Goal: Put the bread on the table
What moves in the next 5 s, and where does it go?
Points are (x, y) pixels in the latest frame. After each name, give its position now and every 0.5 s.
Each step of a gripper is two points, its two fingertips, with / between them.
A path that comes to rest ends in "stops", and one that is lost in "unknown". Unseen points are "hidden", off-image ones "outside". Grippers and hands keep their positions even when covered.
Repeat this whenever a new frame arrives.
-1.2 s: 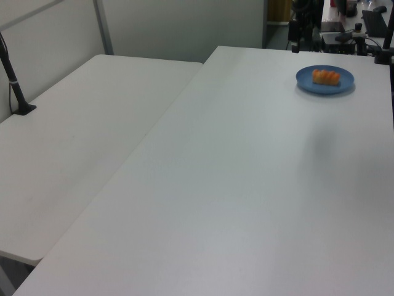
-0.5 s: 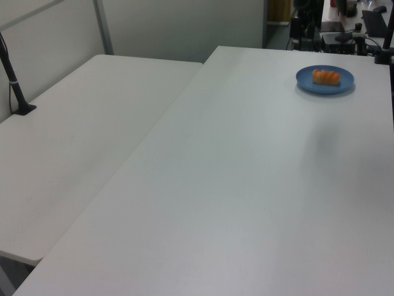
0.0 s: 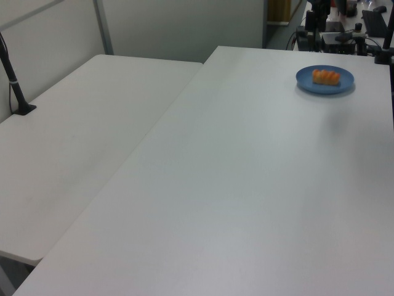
orange bread roll: (326, 78) (326, 78) (326, 78) (326, 78) (326, 78) (325, 72) (321, 51) (309, 39) (292, 58) (277, 118) (270, 185)
gripper: (321, 31)/(311, 42) (318, 45)/(307, 57) (330, 58)/(322, 70) (330, 65)/(322, 78) (328, 77)/(325, 83) (327, 77)/(326, 79) (322, 52)/(321, 53) (313, 40)/(311, 41) (289, 60)/(288, 62) (277, 115)/(277, 117) (274, 196)/(272, 203)

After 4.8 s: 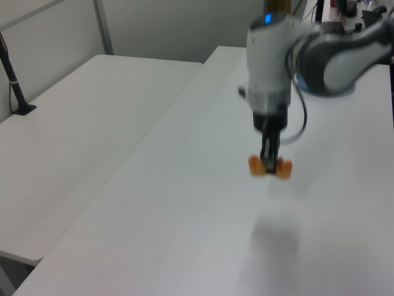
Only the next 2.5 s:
orange bread roll: (270, 167) (270, 213) (273, 212) stops
gripper: (272, 168)/(271, 171) (273, 212)/(270, 221) (275, 210)/(271, 229) (274, 203)/(268, 229) (258, 172)/(249, 195) (263, 111)/(254, 131)

